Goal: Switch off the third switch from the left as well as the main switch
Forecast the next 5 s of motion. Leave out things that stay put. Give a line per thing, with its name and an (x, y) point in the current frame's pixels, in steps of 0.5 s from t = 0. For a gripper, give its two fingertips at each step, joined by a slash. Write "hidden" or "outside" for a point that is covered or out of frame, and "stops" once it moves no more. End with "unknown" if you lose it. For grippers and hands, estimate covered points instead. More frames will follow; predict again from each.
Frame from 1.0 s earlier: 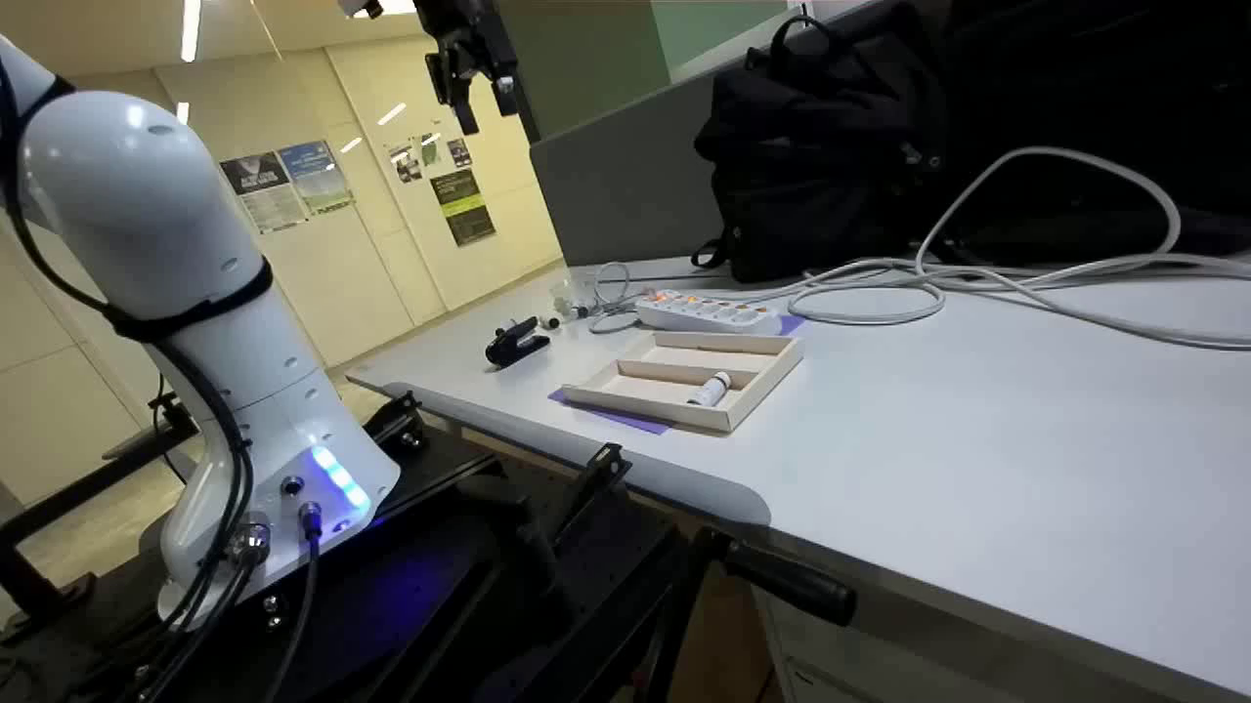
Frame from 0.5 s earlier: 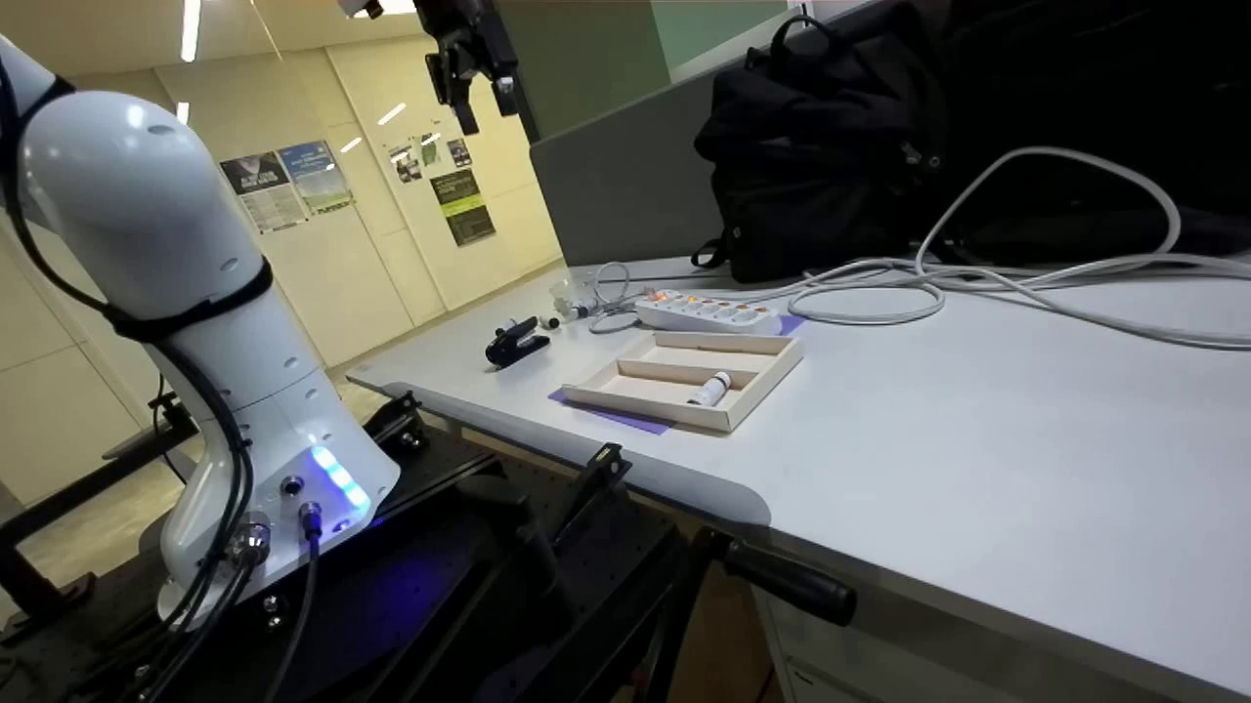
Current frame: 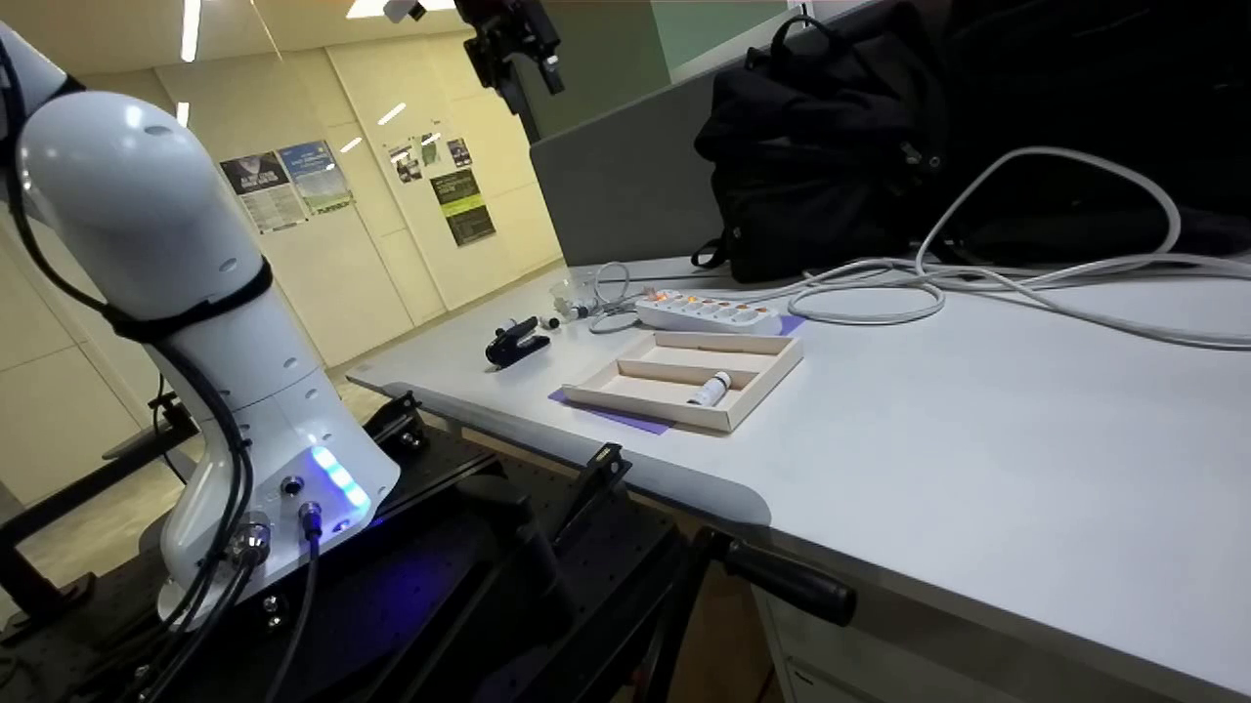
gripper: (558, 91)/(521, 110) (664, 110)/(623, 122) (683, 151)/(644, 159) (690, 203)/(663, 207) (695, 265)/(689, 265) (696, 282)/(696, 282) (699, 287)/(698, 287) (697, 294)/(697, 294) (697, 294)/(696, 294) (690, 295)/(690, 295) (690, 279)/(690, 279)

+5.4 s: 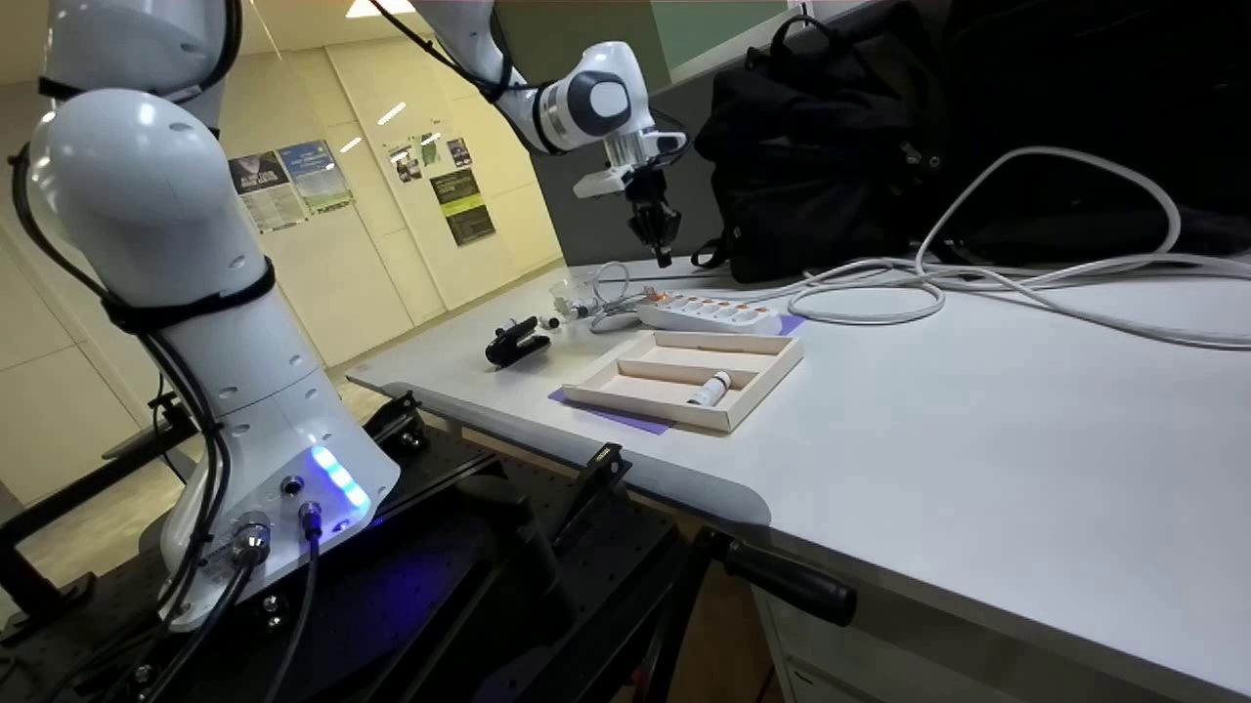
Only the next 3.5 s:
gripper: (667, 264)/(666, 264) (660, 279)/(659, 279) (666, 287)/(665, 287) (664, 293)/(664, 293) (663, 295)/(663, 295) (661, 295)/(660, 295) (661, 292)/(661, 292) (659, 204)/(656, 205)

